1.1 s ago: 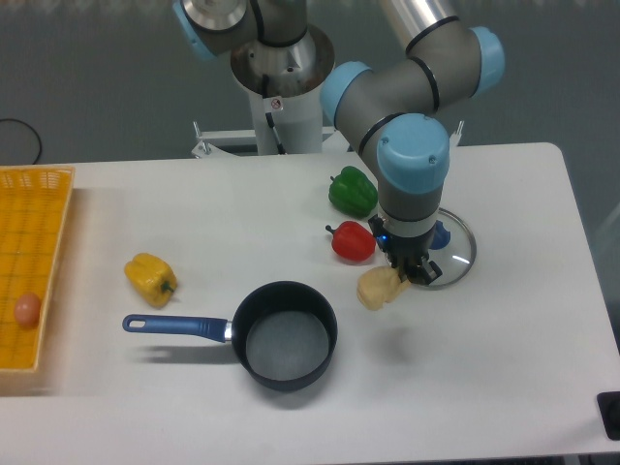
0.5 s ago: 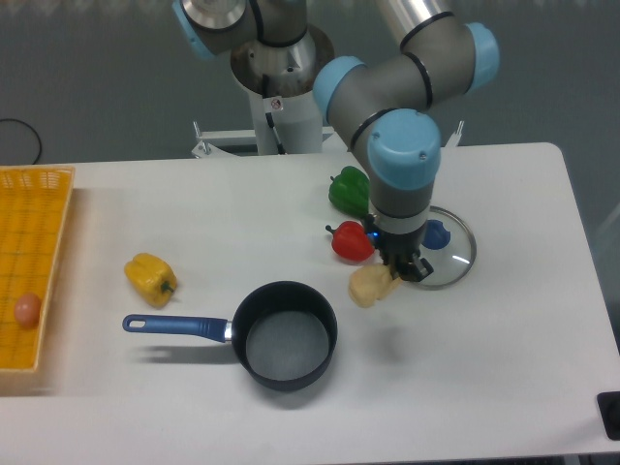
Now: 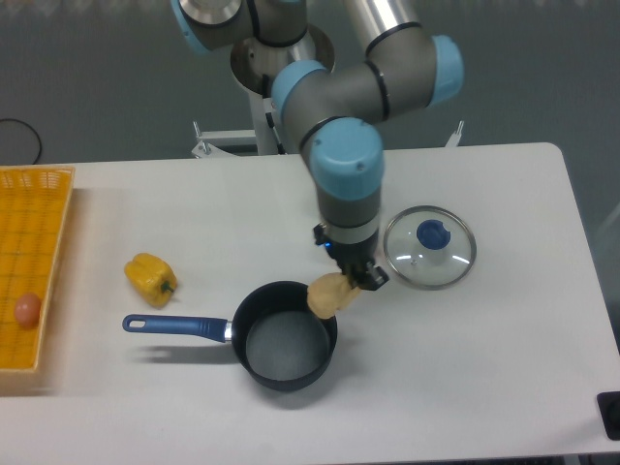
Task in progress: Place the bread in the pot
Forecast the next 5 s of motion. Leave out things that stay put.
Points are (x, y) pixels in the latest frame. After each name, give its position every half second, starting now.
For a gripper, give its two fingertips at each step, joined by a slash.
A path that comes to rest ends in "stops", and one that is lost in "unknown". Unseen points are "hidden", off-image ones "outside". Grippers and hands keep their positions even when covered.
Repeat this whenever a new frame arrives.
piece of bread: (332, 294) (288, 319) (272, 331) (276, 330) (281, 328) (291, 325) (283, 327) (276, 329) (280, 332) (295, 333) (297, 332)
gripper: (357, 284)/(348, 275) (306, 314)/(297, 304) (290, 326)/(280, 315) (304, 340)/(272, 300) (317, 341)/(283, 303) (344, 337)/(307, 301) (340, 338)/(304, 301) (321, 347)/(287, 309) (321, 346)/(287, 308) (321, 343)/(287, 305) (362, 315)/(333, 271)

